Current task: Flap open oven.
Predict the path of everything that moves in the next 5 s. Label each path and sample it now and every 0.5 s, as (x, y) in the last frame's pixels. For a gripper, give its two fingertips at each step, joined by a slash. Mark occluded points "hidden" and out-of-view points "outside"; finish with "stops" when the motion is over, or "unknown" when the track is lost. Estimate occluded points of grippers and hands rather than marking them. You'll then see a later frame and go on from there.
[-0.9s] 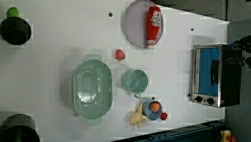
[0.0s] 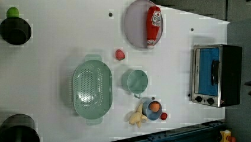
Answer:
blue oven door with black handle: (209, 72) (209, 72) (209, 72) (209, 72) (209, 72) (209, 72) (208, 72) (207, 72) (201, 71) (189, 71) (187, 71)
robot gripper: (248, 94)/(244, 84) (245, 88)/(242, 81) (241, 81)/(240, 79) (230, 79)/(230, 77) (217, 77)/(217, 75) (215, 76)/(215, 74) (212, 75)/(212, 73) (208, 74)/(208, 72) (197, 73)/(197, 71) (179, 74)/(179, 72) (177, 74)/(177, 72)

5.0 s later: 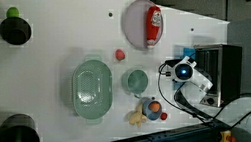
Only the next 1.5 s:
robot gripper: (176, 74)/(176, 72) (184, 66)/(183, 64) (195, 66)/(194, 64) (204, 73)/(204, 71)

